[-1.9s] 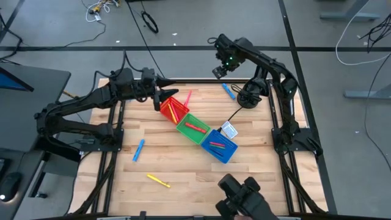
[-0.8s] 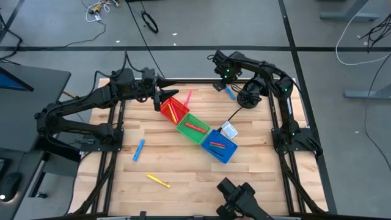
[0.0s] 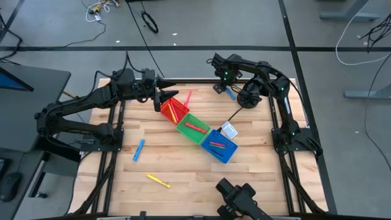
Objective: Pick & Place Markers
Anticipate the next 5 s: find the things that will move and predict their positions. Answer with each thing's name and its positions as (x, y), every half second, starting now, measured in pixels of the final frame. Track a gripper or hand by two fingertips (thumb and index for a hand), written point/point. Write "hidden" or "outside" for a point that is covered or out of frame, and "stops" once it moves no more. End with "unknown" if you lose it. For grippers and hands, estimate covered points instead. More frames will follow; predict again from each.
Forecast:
blue marker: (229, 91) (228, 92) (228, 90) (228, 83) (227, 78) (225, 77) (219, 85) (211, 97) (203, 106) (196, 115) (193, 122)
robot's left gripper: (177, 83)/(179, 92) (177, 83)/(179, 92) (177, 84)/(179, 92) (177, 84)/(179, 92) (177, 84)/(179, 92) (177, 84)/(179, 92) (177, 84)/(179, 92) (176, 84)/(178, 92) (167, 83)/(169, 92) (159, 80)/(162, 89) (159, 79)/(161, 87)
robot's right gripper: (223, 91)/(229, 87) (224, 95)/(229, 91) (226, 93)/(226, 92) (225, 82)/(226, 82) (224, 75)/(225, 74) (221, 75)/(222, 74) (215, 83)/(216, 83) (208, 96)/(209, 95) (201, 105)/(202, 104) (193, 117)/(194, 116) (191, 121)/(192, 120)

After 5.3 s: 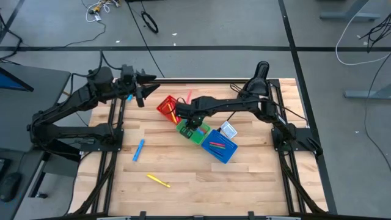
blue marker: (192, 125) (194, 131) (193, 133) stops
robot's left gripper: (157, 77)/(161, 85) (157, 77)/(161, 85) (158, 78)/(161, 86) (158, 78)/(161, 86) (157, 77)/(161, 85) (157, 77)/(161, 85) (158, 79)/(161, 86) (159, 79)/(162, 85) (166, 82)/(168, 89) (166, 83)/(169, 89) (168, 87)/(170, 93)
robot's right gripper: (191, 127)/(192, 125) (192, 132)/(193, 131) (189, 134)/(192, 130) (190, 132)/(193, 128) (196, 123)/(199, 120) (205, 116)/(205, 116) (228, 104)/(228, 104) (257, 87)/(257, 87) (255, 106)/(255, 106) (227, 110)/(227, 110) (241, 106)/(241, 106)

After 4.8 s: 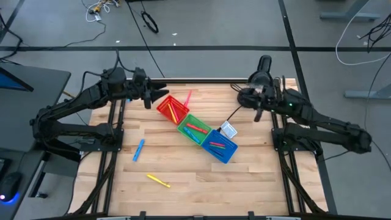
hand on the right: outside outside outside outside outside outside outside outside outside (193, 218)/(180, 208) (204, 217)/(195, 204)
robot's left gripper: (167, 85)/(169, 91) (168, 86)/(170, 93) (168, 86)/(170, 92) (168, 87)/(170, 93) (168, 87)/(170, 92) (166, 82)/(169, 90) (166, 74)/(171, 80) (175, 64)/(183, 67) (179, 61)/(188, 63) (178, 68)/(186, 70) (183, 82)/(191, 85)
robot's right gripper: (241, 97)/(241, 97) (241, 105)/(241, 105) (244, 110)/(244, 110) stops

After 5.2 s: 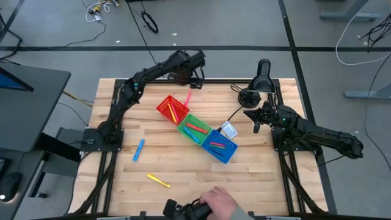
hand on the right: (208, 217)/(200, 200) (206, 211)/(200, 194) (208, 209)/(202, 193) (207, 206)/(201, 191) (205, 201)/(199, 186) (203, 196)/(196, 182) (202, 194)/(195, 180) (201, 193)/(194, 179) (201, 191)/(193, 178) stops
robot's left gripper: (183, 86)/(191, 88) (183, 93)/(191, 95) (181, 94)/(189, 96) (188, 96)/(195, 98) (188, 94)/(196, 94) (186, 93)/(194, 93) (185, 95)/(193, 96) (189, 98)/(194, 98) (191, 97)/(194, 97) stops

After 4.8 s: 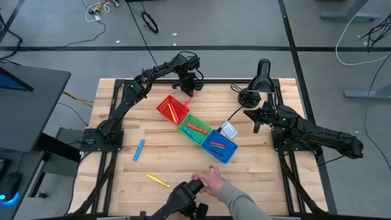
pink pen: (190, 98) (189, 97) (188, 96) (186, 95) (185, 93) (183, 89) stops
hand on the left: (189, 217)/(180, 211) (188, 214)/(178, 208) (187, 213)/(177, 207) (187, 213)/(177, 207) (187, 211)/(177, 205) (188, 212)/(177, 206) (186, 216)/(176, 210) (178, 204)/(171, 194) (175, 202)/(170, 187) (172, 199)/(166, 185) (172, 198)/(168, 185)
hand on the right: (200, 191)/(192, 178) (198, 188)/(190, 175) (197, 187)/(189, 174) (198, 188)/(190, 175) (196, 187)/(188, 173) (196, 188)/(187, 175) (197, 192)/(187, 178) (202, 199)/(192, 188) (201, 198)/(191, 186) (197, 195)/(187, 183) (195, 194)/(186, 183)
robot's left gripper: (191, 97)/(192, 97) (189, 95)/(190, 95) (187, 93)/(188, 93) (184, 91)/(188, 92) (186, 90)/(186, 91) (187, 82)/(187, 82) (187, 84)/(187, 84) (186, 84)/(188, 88) (184, 81)/(185, 88) (179, 83)/(180, 91) (181, 85)/(180, 92)

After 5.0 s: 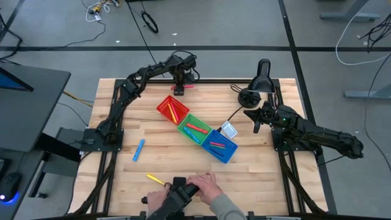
pink pen: (182, 87) (182, 89) (184, 86) (186, 82) (185, 87) (184, 92) (180, 96) (169, 100) (173, 106) (173, 109) (173, 110)
hand on the left: (172, 198)/(168, 185) (172, 199)/(166, 193) (172, 203)/(166, 196) (171, 211)/(164, 205) outside outside outside outside outside outside outside
hand on the right: (195, 194)/(186, 183) (195, 195)/(186, 183) (196, 194)/(186, 182) (198, 201)/(187, 188) (197, 208)/(188, 198) (197, 215)/(189, 208) (194, 219)/(188, 215) (189, 219)/(183, 216) outside outside outside
robot's left gripper: (181, 85)/(180, 92) (180, 90)/(180, 91) (181, 87)/(182, 88) (184, 84)/(185, 85) (181, 90)/(182, 90) (183, 93)/(184, 93) (182, 96)/(184, 96) (168, 101)/(169, 101) (174, 108)/(175, 107) (174, 110)/(176, 109) (173, 113)/(176, 111)

